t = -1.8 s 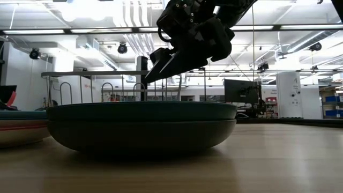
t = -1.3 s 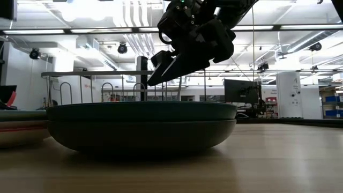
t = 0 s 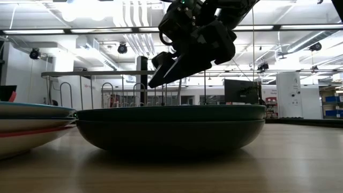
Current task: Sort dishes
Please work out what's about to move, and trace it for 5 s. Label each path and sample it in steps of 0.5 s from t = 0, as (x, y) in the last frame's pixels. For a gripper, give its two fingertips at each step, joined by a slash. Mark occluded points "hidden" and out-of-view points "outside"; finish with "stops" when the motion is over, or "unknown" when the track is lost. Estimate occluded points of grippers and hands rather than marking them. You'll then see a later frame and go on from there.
blue patterned plate: (24, 116) (24, 95) (29, 93) (28, 118) (27, 117) (27, 116) (31, 116) (35, 117) (31, 118) stops
white plate with navy rim: (24, 130) (24, 126) (25, 129) (26, 131) (27, 130) (27, 130) (30, 129) stops
cream plate with red rim: (24, 142) (24, 139) (24, 142) (25, 142) (26, 142) (26, 141) (28, 140) stops
dark teal plate: (171, 120) (171, 120) (171, 120) (178, 120) (182, 120) stops
dark olive green plate: (170, 137) (170, 137) (170, 137) (178, 137) stops
robot's left gripper: outside outside outside outside outside outside outside outside outside (34, 25)/(34, 25) (8, 74)/(8, 74)
robot's right gripper: (166, 81)/(151, 86) (166, 82)/(152, 86) (167, 82)/(152, 87) (167, 82)/(152, 87) (169, 84)/(153, 89) (169, 85)/(154, 90) (170, 85)/(155, 90) (170, 86)/(155, 91) (161, 77)/(152, 79) (176, 76)/(167, 79) (190, 85)/(181, 90)

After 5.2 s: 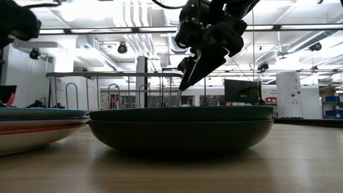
blue patterned plate: (31, 118) (31, 118) (31, 118) (31, 118) (31, 118) (31, 115) (32, 99) (32, 110) (31, 118) stops
robot's right gripper: (190, 84)/(182, 90) (184, 80)/(177, 87) (181, 79)/(174, 86) stops

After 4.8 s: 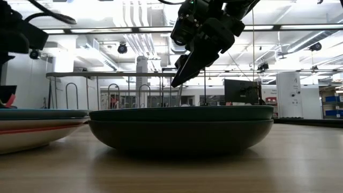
blue patterned plate: (31, 118) (32, 116) (33, 92) (34, 96) (34, 116) (34, 109) (34, 101) (36, 84) (37, 98) (36, 112) (35, 115)
white plate with navy rim: (31, 128) (31, 127) (32, 117) (33, 112) (33, 126) (32, 123) (32, 122) (33, 126) stops
cream plate with red rim: (29, 138) (29, 138) (30, 130) (32, 126) (32, 137) stops
robot's right gripper: (181, 78)/(173, 86) (181, 78)/(173, 86) (181, 78)/(173, 86) (181, 78)/(173, 86) (181, 79)/(173, 86) (182, 79)/(174, 87) (184, 81)/(175, 89) (184, 82)/(176, 89) (184, 82)/(176, 89) (184, 82)/(176, 90) (186, 84)/(177, 91)

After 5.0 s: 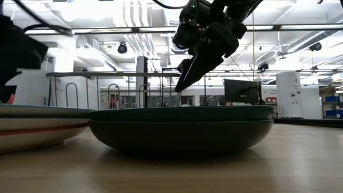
blue patterned plate: (35, 115) (35, 95) (28, 118) (27, 119) (28, 117) (29, 103) (29, 98) (29, 102) (28, 119) (28, 119) (27, 85)
white plate with navy rim: (33, 127) (35, 115) (28, 126) (27, 126) (28, 126) (28, 125) (28, 125) (28, 125) (28, 126) (28, 126) (26, 100)
cream plate with red rim: (32, 138) (32, 137) (27, 135) (27, 135) (27, 135) (27, 135) (27, 135) (27, 135) (27, 135) (27, 135) (25, 116)
robot's right gripper: (186, 84)/(177, 91) (186, 84)/(177, 91) (186, 84)/(177, 92) (188, 86)/(179, 93) (189, 88)/(180, 95) (193, 91)/(183, 98) (194, 95)/(184, 102) stops

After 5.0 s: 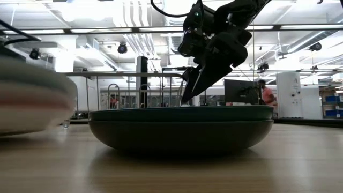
blue patterned plate: (27, 85) (27, 113) (27, 119) (27, 119) (29, 107) (33, 99) (38, 104) (32, 114) (29, 109) (30, 95) (30, 84)
white plate with navy rim: (26, 100) (27, 122) (27, 127) (27, 127) (28, 125) (31, 124) (33, 122) (31, 124) (30, 121) (30, 115) (30, 110)
cream plate with red rim: (25, 116) (27, 132) (27, 135) stops

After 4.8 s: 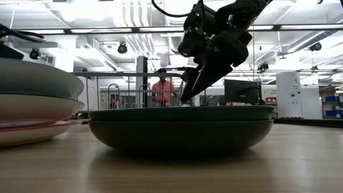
blue patterned plate: (30, 86) (31, 83) (31, 79) (30, 68) (31, 64) (30, 61) (29, 59) (32, 64) (34, 69) (39, 69) (52, 54)
white plate with navy rim: (30, 110) (31, 109) (31, 108) (32, 101) (32, 98) (32, 95) (33, 96) (32, 107) (32, 117) (31, 125) (31, 125)
robot's right gripper: (194, 94)/(183, 101) (194, 94)/(183, 101) (191, 92)/(180, 99) (147, 36)/(136, 37) (126, 29)/(117, 30) (87, 58)/(83, 53) (65, 74)/(62, 67) (65, 72)/(61, 65) (69, 76)/(68, 75) (72, 79)/(72, 79) (82, 69)/(82, 69)

